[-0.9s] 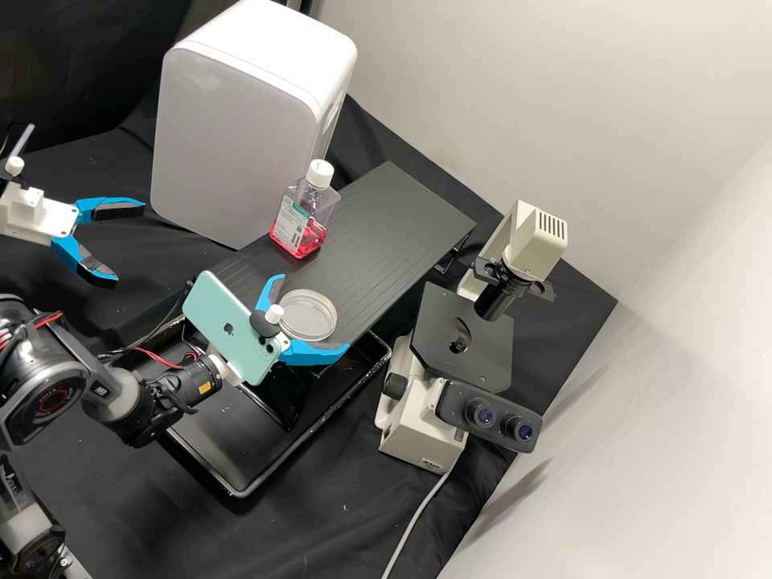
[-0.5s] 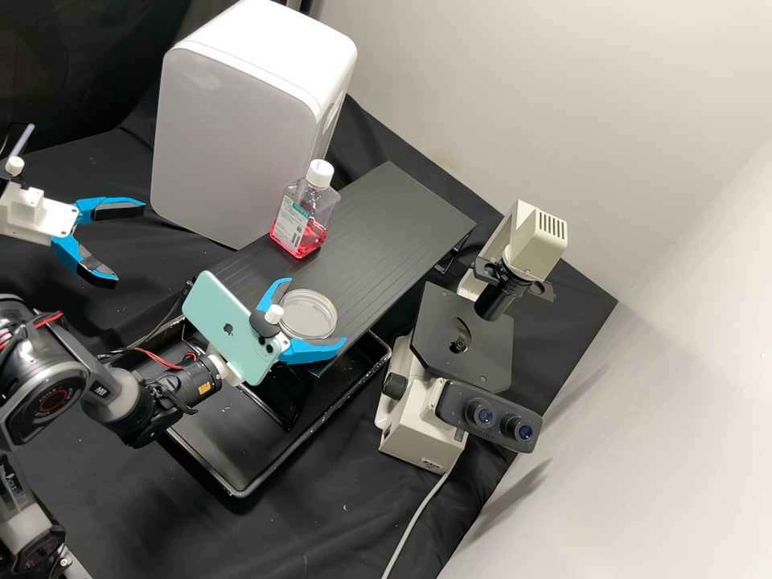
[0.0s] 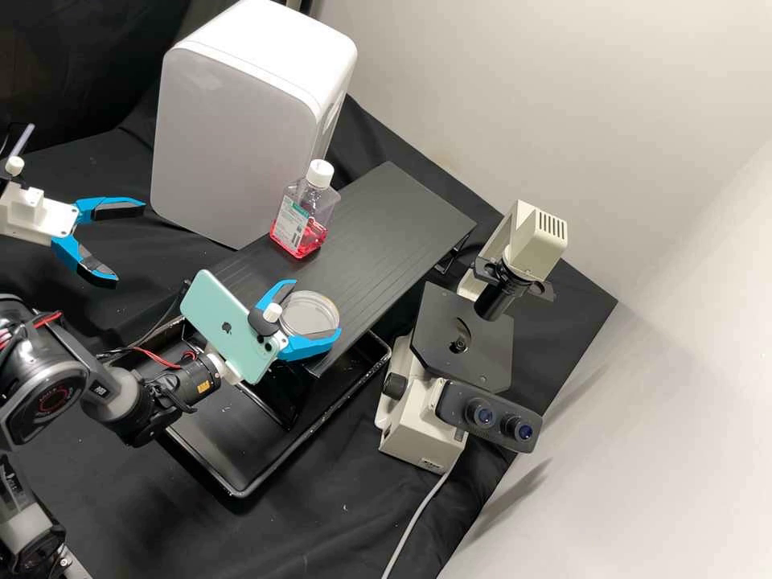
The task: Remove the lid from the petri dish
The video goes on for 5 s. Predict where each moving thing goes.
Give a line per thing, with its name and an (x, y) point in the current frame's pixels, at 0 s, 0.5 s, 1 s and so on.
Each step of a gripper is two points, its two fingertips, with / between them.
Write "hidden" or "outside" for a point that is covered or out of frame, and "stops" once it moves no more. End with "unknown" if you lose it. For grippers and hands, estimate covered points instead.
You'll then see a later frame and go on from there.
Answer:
robot's right gripper: (336, 335)/(290, 286) (336, 333)/(290, 284) (342, 345)/(278, 277) (342, 346)/(279, 277) (342, 346)/(279, 277) (342, 346)/(279, 277) (338, 341)/(273, 274) (330, 331)/(262, 267) (332, 335)/(266, 270) (333, 333)/(266, 269) (326, 324)/(278, 278)

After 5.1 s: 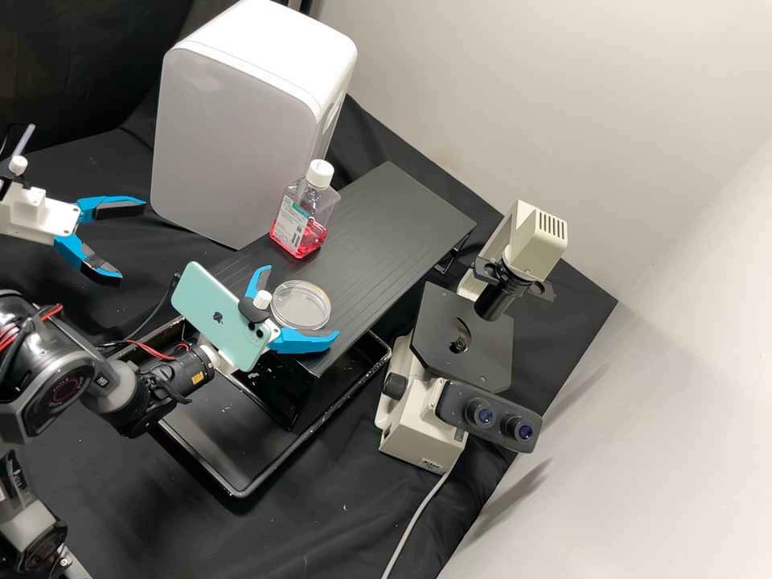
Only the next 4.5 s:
clear petri dish lid: (300, 305) (300, 305) (301, 305) (301, 305) (302, 303) (293, 289) (276, 274) (269, 275) (270, 276) (263, 272)
robot's right gripper: (326, 324)/(278, 278) (326, 324)/(278, 278) (326, 324)/(278, 278) (326, 324)/(279, 278) (328, 321)/(280, 274) (319, 307)/(269, 261) (300, 287)/(246, 244) (295, 289)/(241, 248) (296, 291)/(242, 250) (288, 284)/(233, 245)

